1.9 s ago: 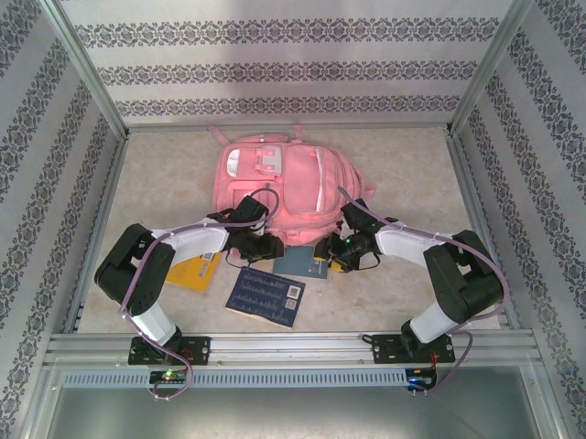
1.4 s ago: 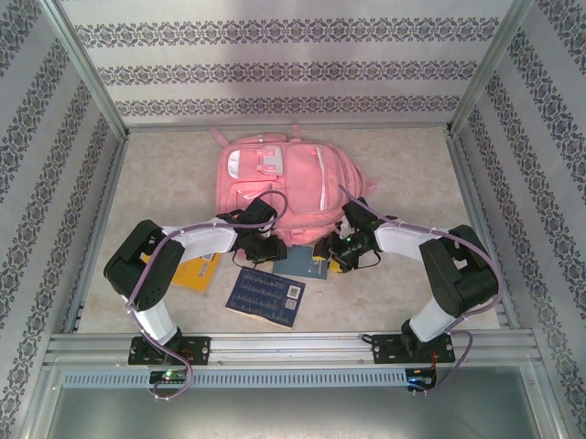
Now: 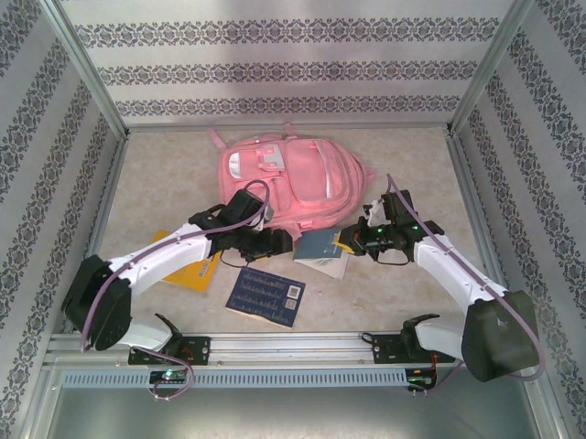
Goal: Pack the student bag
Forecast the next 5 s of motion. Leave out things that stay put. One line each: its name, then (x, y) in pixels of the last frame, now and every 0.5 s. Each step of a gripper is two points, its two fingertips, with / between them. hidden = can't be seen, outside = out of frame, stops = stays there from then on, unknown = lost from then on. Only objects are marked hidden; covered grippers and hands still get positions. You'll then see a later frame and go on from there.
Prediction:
small teal book: (321, 248) (312, 230) (308, 212) (307, 198) (306, 192) (306, 186) (334, 192) (372, 217) (385, 230) stops
robot's left gripper: (271, 254)/(290, 250) (261, 244)/(281, 233) (282, 224)/(293, 212) (290, 199)/(292, 197) (290, 193)/(291, 190) (291, 183)/(292, 181) (285, 192)/(294, 182) (302, 164)/(313, 157) (319, 173)/(327, 168) (328, 170)/(334, 166) (331, 169)/(331, 168)
robot's right gripper: (335, 243)/(336, 243) (331, 229)/(332, 229) (327, 212)/(327, 213) (327, 206)/(327, 207) (322, 196)/(328, 221) (315, 183)/(315, 195) (337, 186)/(338, 189) (384, 218)/(387, 222) (390, 225)/(393, 228) (388, 227)/(391, 231) (388, 231)/(391, 234)

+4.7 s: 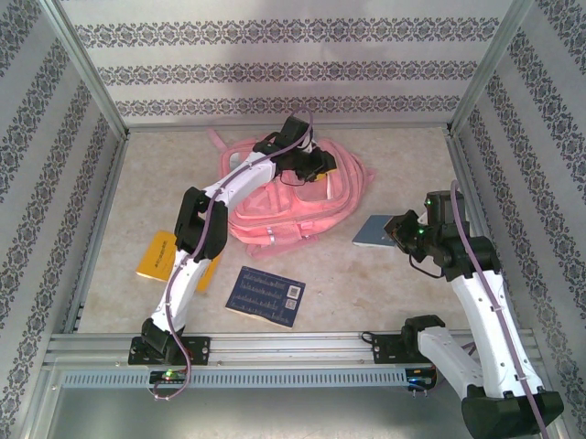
pink backpack: (290, 189) (290, 189) (297, 186) (295, 188) (294, 187) (293, 185) (292, 183) (291, 182) (276, 181) (282, 181) (303, 183)
small teal book: (383, 232) (384, 234) (382, 220) (351, 192) hidden hidden hidden hidden hidden hidden hidden
robot's left gripper: (327, 173)/(334, 169) (328, 166)/(328, 166) (303, 146)/(303, 146) (305, 148)/(305, 148) (303, 146)/(303, 146) (297, 141)/(297, 141) (292, 138)/(292, 138) (289, 138)/(289, 137) (287, 135)/(287, 135) (286, 133)/(286, 132) (308, 138)/(309, 137)
robot's right gripper: (388, 228)/(391, 231) (389, 231)/(392, 234) (388, 215)/(391, 218) (353, 188)/(355, 191) (314, 185)/(318, 191) (310, 174)/(323, 191) (326, 175)/(341, 190) (318, 179)/(333, 195) (287, 175)/(290, 178) (319, 159)/(333, 174) (371, 205)/(391, 220)

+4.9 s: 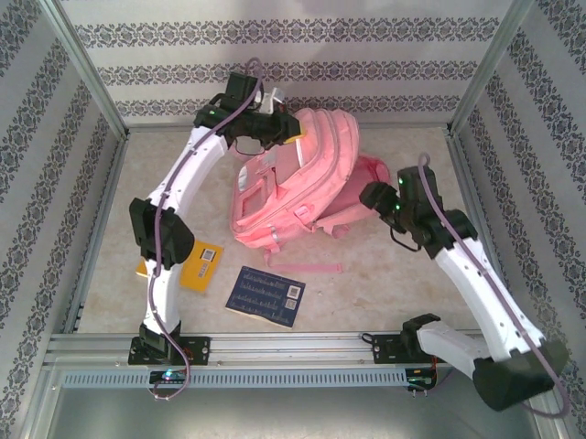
pink backpack: (302, 180) (304, 193) stops
navy blue book: (266, 296) (266, 296) (266, 296) (266, 296) (267, 295) (272, 291) (277, 286) (281, 283) (273, 286) (273, 287) (275, 260)
robot's left gripper: (301, 133)/(301, 133) (295, 150)/(307, 145) (229, 229)/(244, 221) (227, 302)/(241, 292) (228, 314)/(239, 302) (231, 312)/(242, 297) (245, 269)/(256, 256) (248, 271)/(260, 260) (246, 285)/(257, 274) (250, 279)/(252, 277) (245, 254)/(246, 253)
robot's right gripper: (366, 194)/(385, 209) (360, 219)/(381, 229) (301, 266)/(322, 263) (279, 281)/(298, 276) (267, 278)/(286, 272) (267, 274)/(286, 269) (286, 269)/(305, 267) (286, 268)/(305, 268) (279, 275)/(294, 276) (277, 275)/(291, 278) (286, 248)/(306, 251)

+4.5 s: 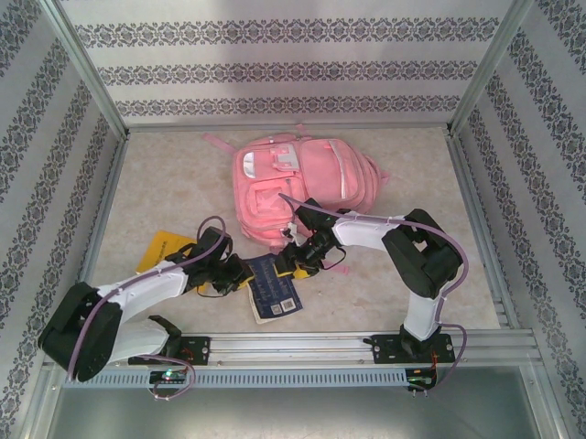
navy blue book: (273, 287) (275, 260) (278, 233) (286, 211) (287, 197) (275, 168) (277, 148) (296, 154) (369, 195) (399, 218) (396, 225)
robot's left gripper: (250, 279)/(252, 277) (245, 255)/(246, 254) (255, 219)/(256, 218) (250, 222)/(265, 209) (273, 201)/(278, 193) (263, 174)/(263, 173) (266, 150)/(266, 149) (271, 151)/(271, 149) (306, 152)/(317, 142) (332, 160)/(342, 152) (341, 170)/(350, 164)
robot's right gripper: (277, 275)/(291, 278) (286, 249)/(306, 252) (280, 224)/(291, 231) (294, 204)/(295, 206) (292, 190)/(293, 191) (311, 168)/(314, 182) (290, 163)/(293, 178) (298, 159)/(298, 161) (390, 197)/(392, 199) (400, 226)/(403, 228) (395, 232)/(397, 234)

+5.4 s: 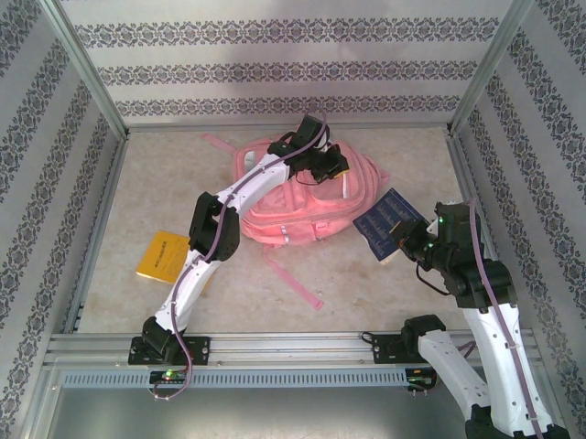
pink backpack: (305, 189) (303, 190) (294, 186) (290, 190) (286, 189) (294, 191) (307, 200) (309, 209) stops
navy blue book: (393, 225) (403, 214) (394, 198) (334, 182) hidden hidden hidden hidden hidden hidden hidden
robot's left gripper: (346, 170)/(347, 170) (336, 165)/(336, 164) (297, 146)/(297, 146) (294, 151)/(294, 151) (296, 148)/(296, 147) (296, 145)/(296, 145) (315, 157)/(315, 157) (308, 162)/(319, 155) (186, 232)/(202, 206) (178, 292)/(194, 262) (186, 299)/(200, 272)
robot's right gripper: (395, 230)/(397, 233) (404, 221)/(406, 223) (396, 205)/(398, 207) (339, 186)/(340, 188) (295, 187)/(300, 193) (329, 167)/(343, 182) (378, 185)/(398, 199) (367, 188)/(389, 197) (285, 212)/(308, 209) (287, 223)/(311, 220) (287, 226)/(309, 223)

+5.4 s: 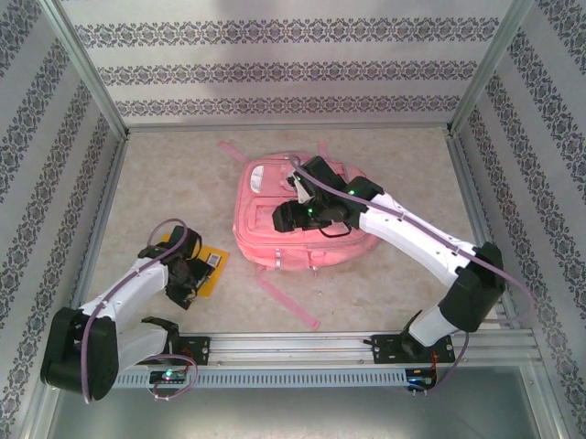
pink backpack: (309, 212) (309, 212) (312, 211) (319, 208) (323, 205) (326, 205) stops
yellow book: (186, 265) (199, 270) (199, 270) (201, 269) (210, 266) (224, 263) (225, 263) (228, 258) (233, 248) (249, 194) (262, 175)
robot's left gripper: (193, 301)/(209, 279) (181, 292)/(195, 269) (166, 304)/(180, 277) (179, 309)/(192, 284) (190, 297)/(204, 274) (201, 289)/(215, 271) (207, 285)/(215, 274) (216, 281)/(222, 272) (207, 278)/(221, 258) (219, 222)/(233, 202) (246, 175)/(248, 165)
robot's right gripper: (278, 224)/(299, 222) (219, 230)/(235, 227) (204, 251)/(222, 246) (223, 257)/(240, 249) (234, 267)/(248, 260) (243, 278)/(259, 277) (242, 272)/(256, 276) (232, 263)/(242, 268) (242, 259)/(246, 260) (263, 199)/(265, 201) (278, 199)/(279, 200)

